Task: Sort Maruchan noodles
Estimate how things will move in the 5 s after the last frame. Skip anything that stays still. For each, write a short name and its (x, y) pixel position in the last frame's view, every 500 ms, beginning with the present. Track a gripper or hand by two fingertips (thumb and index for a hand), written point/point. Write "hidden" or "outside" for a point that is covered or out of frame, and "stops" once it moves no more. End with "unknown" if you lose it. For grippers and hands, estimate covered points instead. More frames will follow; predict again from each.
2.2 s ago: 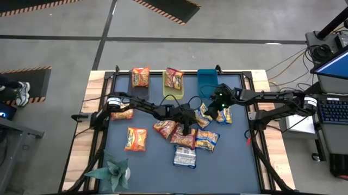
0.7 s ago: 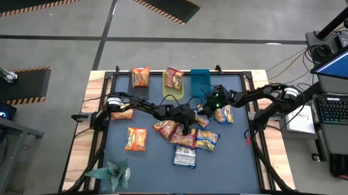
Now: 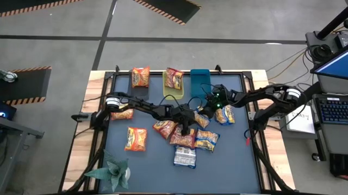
blue noodle packet: (201, 118) (199, 110) (200, 88) (200, 70) (199, 71) (199, 72) (199, 73) (199, 76) (199, 80) stops
orange noodle packet: (140, 77) (140, 77) (140, 79) (140, 81) (139, 83) stops
robot's left gripper: (195, 122)/(195, 122) (192, 118)/(192, 118) (181, 111)/(181, 111) (170, 109)/(170, 109) (170, 109)/(170, 109) (170, 109)/(170, 109) (170, 109)/(170, 109) (170, 109)/(170, 109) (170, 109)/(170, 109) (167, 117)/(167, 117) (163, 121)/(164, 124)
robot's right gripper: (198, 113)/(198, 111) (198, 104)/(198, 102) (203, 77)/(205, 76) (202, 66)/(204, 64) (200, 68)/(202, 66) (199, 69)/(201, 67) (199, 69)/(203, 66) (205, 70)/(209, 67) (206, 82)/(207, 82) (203, 94)/(203, 94) (203, 105)/(203, 105)

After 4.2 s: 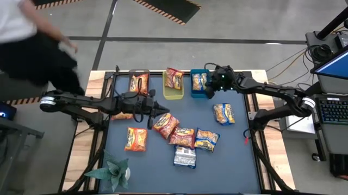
robot's left gripper: (169, 111)/(169, 111) (168, 119)/(168, 120) (163, 121)/(166, 126) (162, 114)/(167, 120) (165, 117)/(169, 122) (166, 120)/(167, 122) (170, 110)/(170, 111) (173, 100)/(173, 101) (162, 123)/(162, 125) (161, 126)/(161, 128) (162, 127)/(162, 128)
robot's right gripper: (204, 85)/(204, 85) (202, 100)/(202, 100) (205, 105)/(205, 105) (205, 104)/(205, 104) (203, 105)/(203, 104) (201, 105)/(201, 105) (201, 105)/(201, 105) (201, 104)/(201, 104) (190, 108)/(190, 108) (183, 111)/(184, 110) (173, 120)/(175, 114)

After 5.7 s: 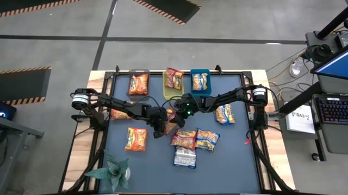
red noodle packet: (167, 121) (172, 120) (172, 122) (172, 124) (171, 124) (171, 124) (171, 124) (171, 122) (167, 115) (162, 107) (162, 105)
robot's left gripper: (164, 126)/(164, 128) (167, 119)/(167, 121) (169, 111)/(170, 120) (170, 115)/(171, 126) (170, 116)/(171, 126) (170, 118)/(171, 128) (170, 121)/(171, 124) (172, 120)/(173, 121) (176, 102)/(176, 104) (176, 84)/(176, 85) (164, 106)/(164, 107)
robot's right gripper: (170, 121)/(171, 117) (174, 120)/(174, 115) (175, 123)/(175, 118) (175, 125)/(175, 122) (175, 125)/(175, 122) (175, 126)/(175, 121) (176, 125)/(175, 119) (188, 120)/(188, 114) (194, 119)/(194, 112) stops

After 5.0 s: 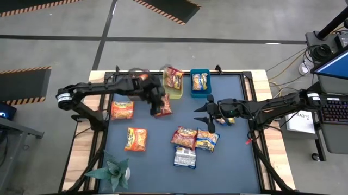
red noodle packet: (162, 105) (162, 105) (162, 105) (161, 105) (161, 105) (161, 105) (162, 107) (163, 109) (164, 114) (164, 119) (165, 124)
robot's left gripper: (164, 106)/(164, 107) (158, 116)/(159, 117) (156, 109)/(157, 110) (155, 110)/(156, 111) (154, 110)/(155, 111) (155, 110)/(155, 111) (157, 111)/(157, 112) (160, 114)/(161, 115) (160, 108)/(161, 111) (161, 114)/(164, 122) (159, 114)/(162, 121)
robot's right gripper: (194, 118)/(194, 112) (187, 110)/(188, 106) (177, 108)/(180, 104) (169, 109)/(174, 104) (166, 109)/(171, 104) (163, 108)/(168, 103) (162, 108)/(166, 104) (166, 111)/(168, 108) (168, 119)/(168, 115) (168, 122)/(169, 118) (168, 124)/(168, 119)

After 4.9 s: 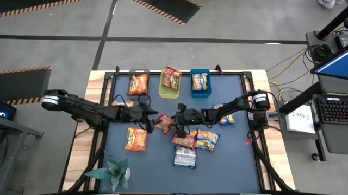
red noodle packet: (165, 123) (166, 125) (166, 125) (167, 124) (168, 120) (170, 116) (171, 111) (170, 91) (171, 78) stops
robot's left gripper: (159, 113)/(162, 121) (162, 117)/(165, 124) (164, 120)/(165, 124) (164, 121)/(165, 124) (165, 121)/(166, 124) (168, 119)/(168, 122) (169, 109)/(169, 112) (167, 88)/(167, 91) (165, 73)/(166, 76) (168, 76)/(169, 78) (168, 76)/(168, 78)
robot's right gripper: (168, 124)/(168, 119) (168, 124)/(168, 119) (168, 124)/(168, 119) (168, 125)/(168, 117) (173, 122)/(174, 112) (185, 119)/(186, 109) (191, 119)/(191, 108) (191, 118)/(192, 108) stops

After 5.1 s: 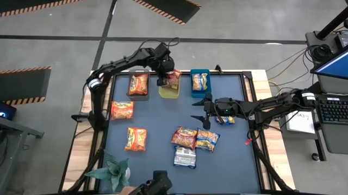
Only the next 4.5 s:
red noodle packet: (171, 78) (170, 79) (170, 80) (169, 82) (168, 84) stops
human hand: (146, 193)/(149, 183) (148, 192)/(151, 179) (150, 191)/(152, 177) (151, 190)/(154, 176) (153, 191)/(156, 178) outside outside outside outside outside
robot's left gripper: (169, 76)/(169, 78) (170, 76)/(170, 78) (170, 73)/(171, 77) (171, 70)/(172, 76) (174, 64)/(175, 70) (173, 67)/(174, 72) (169, 81)/(171, 87) (169, 94)/(169, 100) (167, 94)/(168, 100) (159, 99)/(160, 104)
robot's right gripper: (191, 116)/(192, 106) (191, 116)/(192, 106) (191, 116)/(192, 105) (191, 116)/(192, 105) (191, 116)/(192, 105) (191, 115)/(192, 105) (190, 113)/(191, 105) (189, 106)/(190, 103) (181, 101)/(181, 101) (178, 95)/(178, 95)

